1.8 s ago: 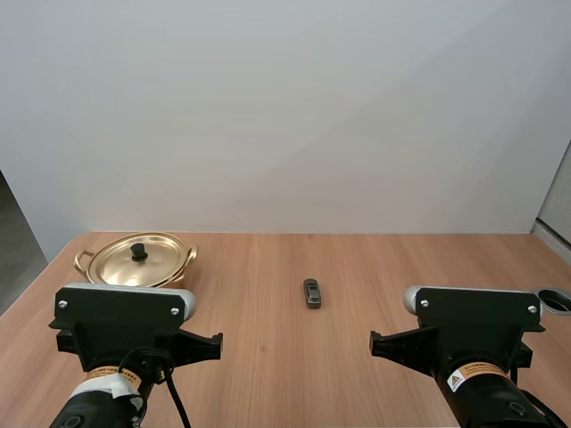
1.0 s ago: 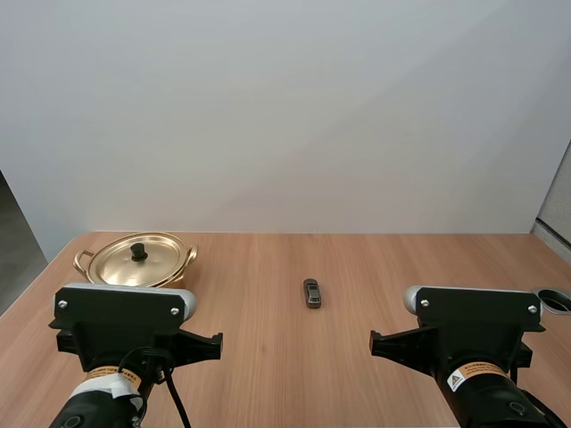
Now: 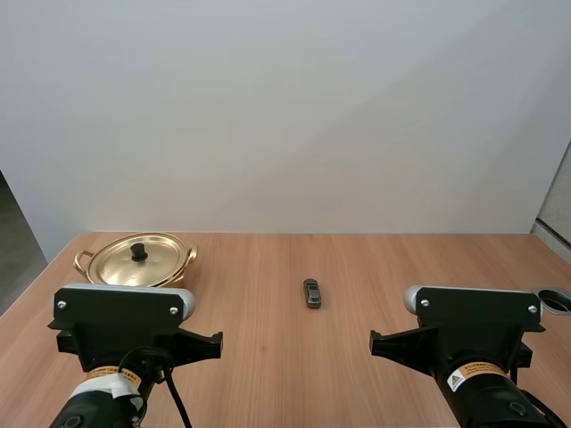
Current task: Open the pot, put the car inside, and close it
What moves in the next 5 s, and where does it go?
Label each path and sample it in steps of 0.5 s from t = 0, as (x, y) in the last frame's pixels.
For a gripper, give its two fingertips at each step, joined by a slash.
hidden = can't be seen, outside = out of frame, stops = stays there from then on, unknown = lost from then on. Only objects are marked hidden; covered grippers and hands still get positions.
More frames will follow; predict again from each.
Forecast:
robot's left gripper: (172, 300)/(172, 300) (172, 296)/(172, 296) (153, 232)/(153, 232) (126, 160)/(126, 160) (87, 148)/(87, 148) (54, 230)/(71, 237) (48, 221)/(103, 249) (100, 202)/(153, 217) (96, 209)/(149, 216) (102, 228)/(149, 233) (124, 238)/(165, 244)
robot's right gripper: (424, 313)/(424, 313) (425, 312)/(425, 312) (449, 218)/(449, 218) (462, 135)/(462, 135) (438, 119)/(438, 119) (430, 179)/(430, 179) (430, 181)/(430, 181) (430, 181)/(430, 181) (430, 182)/(430, 182) (430, 182)/(430, 182) (429, 190)/(429, 190)

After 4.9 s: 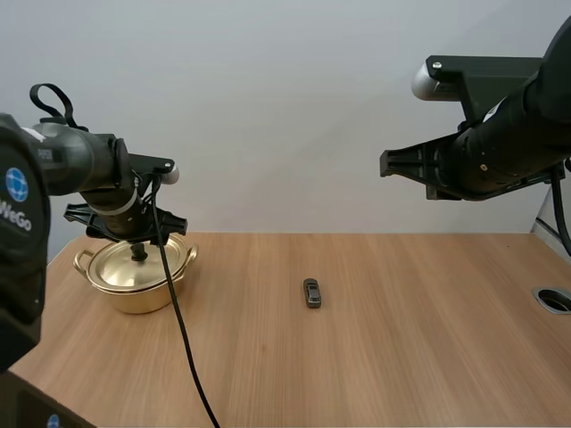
gold lid with black knob: (137, 261) (135, 262) (133, 263) (132, 263) (130, 209) (127, 155) (119, 114) (100, 118) stops
robot's left gripper: (123, 234)/(165, 240) (128, 238)/(167, 245) (123, 241)/(161, 247) (130, 245)/(145, 246) (129, 236)/(145, 238) (107, 131)/(127, 132) (111, 67)/(139, 71) (101, 79)/(130, 84) stops
robot's right gripper: (429, 187)/(429, 187) (429, 197)/(429, 197) (429, 197)/(429, 197) (429, 192)/(429, 192) (429, 192)/(429, 192) (411, 204)/(411, 204) (358, 244)/(358, 244) (319, 220)/(360, 226) (325, 259)/(363, 263) (302, 286)/(336, 283) (300, 301)/(333, 295)

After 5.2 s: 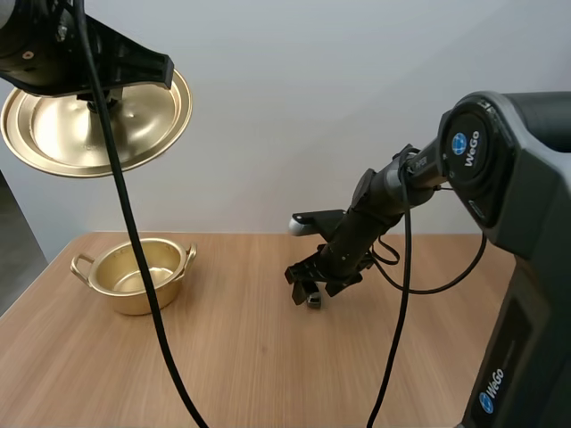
gold lid with black knob: (96, 119) (96, 119) (96, 119) (95, 119) (94, 118) (70, 98) (31, 85) (9, 82) (2, 80) stops
dark gray toy car: (312, 293) (312, 293) (312, 293) (313, 293) (311, 272) (293, 225) (254, 226) (191, 244) (142, 244) (132, 244) (141, 259)
robot's left gripper: (97, 80)/(126, 85) (97, 78)/(126, 85) (97, 78)/(126, 85) (97, 78)/(126, 85) (97, 78)/(126, 85) (81, 60)/(113, 70) (26, 32)/(70, 44) outside/(27, 37) outside/(14, 36) stops
robot's right gripper: (297, 301)/(329, 293) (291, 290)/(323, 284) (292, 293)/(324, 287) (300, 306)/(322, 301) (307, 304)/(322, 301) (278, 203)/(293, 201) (246, 229)/(258, 223) (188, 242)/(200, 235) (121, 271)/(134, 262) (122, 250)/(134, 240) (132, 267)/(143, 256)

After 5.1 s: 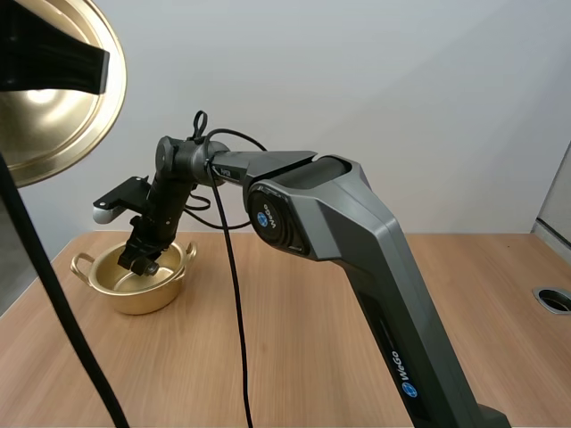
gold lid with black knob: (4, 80) (4, 80) (4, 80) (4, 80) (1, 82) (47, 145) (96, 213) (117, 247) (126, 260) (130, 264) (132, 266)
dark gray toy car: (143, 262) (144, 262) (149, 264) (156, 269) (158, 270) (158, 270) (158, 270) (158, 270) hidden hidden hidden
robot's left gripper: outside/(13, 33) outside/(13, 33) outside/(13, 33) outside/(13, 33) outside/(4, 33) (32, 120)/(64, 128) (97, 178)/(117, 183) (120, 222)/(137, 226) (129, 238)/(144, 242) (135, 252)/(150, 255) (135, 254)/(151, 256)
robot's right gripper: (133, 269)/(144, 258) (133, 268)/(144, 257) (124, 281)/(142, 259) (124, 261)/(140, 235) (127, 202)/(151, 173) (255, 83)/(290, 64) outside outside outside outside outside

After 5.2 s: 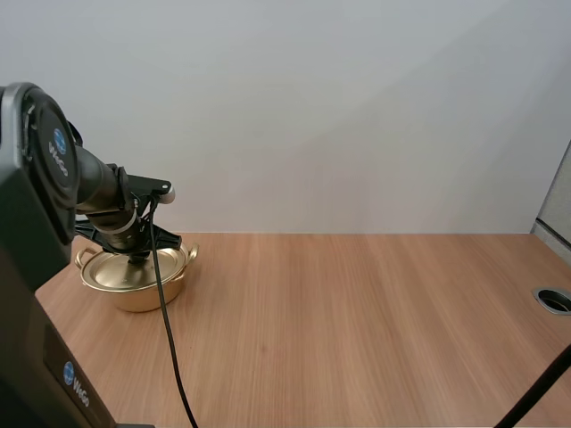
gold lid with black knob: (133, 267) (129, 270) (118, 275) stops
gold two-handled pot: (138, 273) (135, 275) (128, 281) stops
robot's left gripper: (135, 253)/(151, 255) (122, 249)/(159, 261) (115, 212)/(154, 228) (109, 198)/(150, 215) (103, 182)/(147, 197) (93, 93)/(112, 97) (96, 75)/(96, 75) (104, 99)/(104, 99) (96, 174)/(142, 186) (111, 232)/(156, 239) (94, 240)/(141, 248)

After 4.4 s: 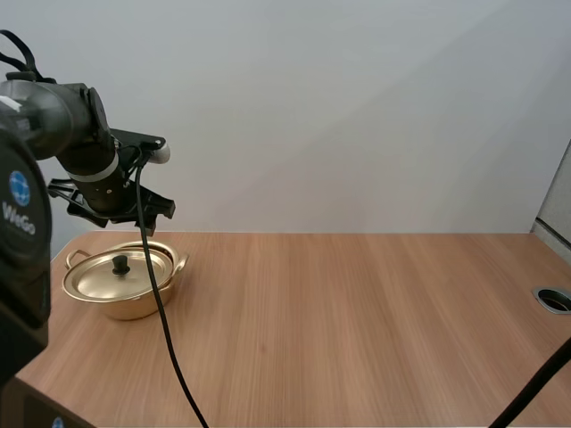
gold lid with black knob: (118, 275) (118, 275) (118, 275) (118, 275) (118, 275) (118, 275) (118, 275) (119, 275) (116, 259) (124, 249) (128, 251)
robot's left gripper: (109, 220)/(154, 229) (101, 241)/(148, 247) (96, 255)/(142, 262) (105, 253)/(149, 260) (108, 261)/(151, 267) (109, 258)/(152, 264) (118, 256)/(157, 260) (117, 258)/(134, 259) (115, 239)/(132, 240) (125, 232)/(142, 231) (121, 225)/(138, 225)

